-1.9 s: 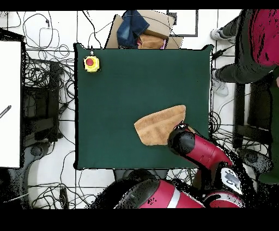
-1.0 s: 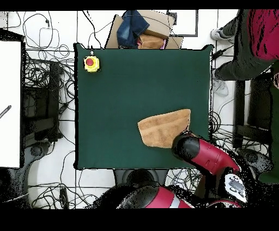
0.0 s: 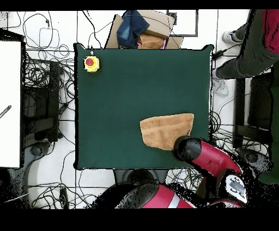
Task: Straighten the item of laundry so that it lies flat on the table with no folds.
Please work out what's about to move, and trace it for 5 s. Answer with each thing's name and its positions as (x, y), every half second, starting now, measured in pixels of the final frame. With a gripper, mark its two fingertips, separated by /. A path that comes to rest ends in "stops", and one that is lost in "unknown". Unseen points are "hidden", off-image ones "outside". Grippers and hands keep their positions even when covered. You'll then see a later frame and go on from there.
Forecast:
tan towel: (168, 133) (169, 139) (170, 140) (169, 141) (169, 152) (170, 154) (172, 133) (166, 124) (161, 124) (157, 125) (145, 126)
gripper: (193, 145)/(193, 145) (189, 156)/(189, 156) (189, 157)/(189, 157) (188, 160)/(188, 160) (185, 171)/(185, 171) (188, 170)/(188, 170) (192, 140)/(192, 140) (175, 121)/(175, 121) (168, 125)/(168, 125) (163, 124)/(163, 124) (144, 124)/(144, 124)

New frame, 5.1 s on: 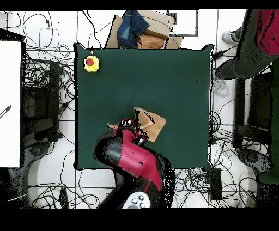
tan towel: (141, 126) (128, 128) (140, 123) (145, 120) (145, 120) (149, 121) (172, 124) (180, 125) (168, 117) (153, 110) (148, 108)
gripper: (139, 127)/(139, 127) (132, 132)/(132, 132) (150, 129)/(150, 129) (155, 128)/(155, 128) (153, 128)/(153, 128) (160, 132)/(160, 132) (181, 134)/(181, 134) (188, 136)/(188, 136) (176, 120)/(176, 120) (160, 106)/(160, 106) (146, 100)/(146, 100)

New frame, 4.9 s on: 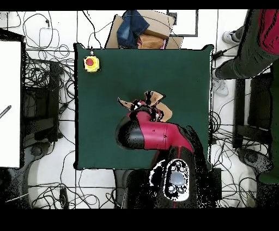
tan towel: (149, 109) (142, 106) (138, 105) (137, 105) (136, 104) (136, 104) (135, 104) (133, 105) stops
gripper: (149, 101)/(149, 101) (137, 97)/(137, 97) (128, 97)/(128, 97) (122, 99)/(122, 99) (117, 100)/(117, 100) (116, 102)/(116, 102) (115, 101)/(115, 101) (111, 103)/(111, 103) (116, 106)/(116, 106) (117, 112)/(117, 112) (116, 114)/(124, 114)

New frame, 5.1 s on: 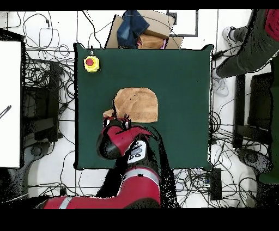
stack of colourful bowls: hidden hidden hidden hidden hidden hidden (269, 40) (259, 18) hidden hidden hidden
gripper: (116, 114)/(125, 114) (116, 113)/(124, 114) (140, 128)/(149, 132) (171, 147)/(180, 152) (185, 145)/(195, 148) (187, 134)/(197, 136) (176, 119)/(185, 119) (164, 114)/(172, 113) (159, 113)/(167, 112) (158, 112)/(165, 112) (157, 110)/(165, 110)

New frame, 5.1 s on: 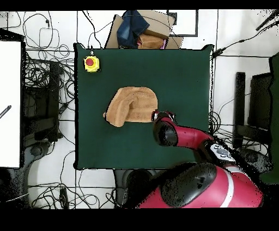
gripper: (158, 110)/(166, 110) (158, 108)/(165, 109) (145, 103)/(152, 104) (136, 102)/(143, 103) (140, 114)/(145, 116) (143, 117)/(148, 119) (142, 117)/(148, 118) (146, 118)/(151, 119) (156, 116)/(162, 117) (161, 114)/(166, 115) (160, 114)/(166, 114)

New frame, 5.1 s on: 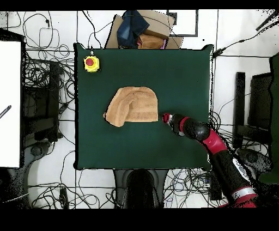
tan towel: (132, 106) (132, 106) (132, 106) (132, 106) (132, 106) (127, 105) (119, 105) stops
gripper: (160, 114)/(166, 114) (160, 113)/(165, 114) (160, 112)/(165, 113) (160, 112)/(165, 113) (156, 110)/(161, 110) (140, 110)/(145, 110) (127, 114)/(132, 114) (129, 114)/(134, 115) (132, 114)/(137, 114) (134, 115)/(140, 115) (135, 114)/(140, 115)

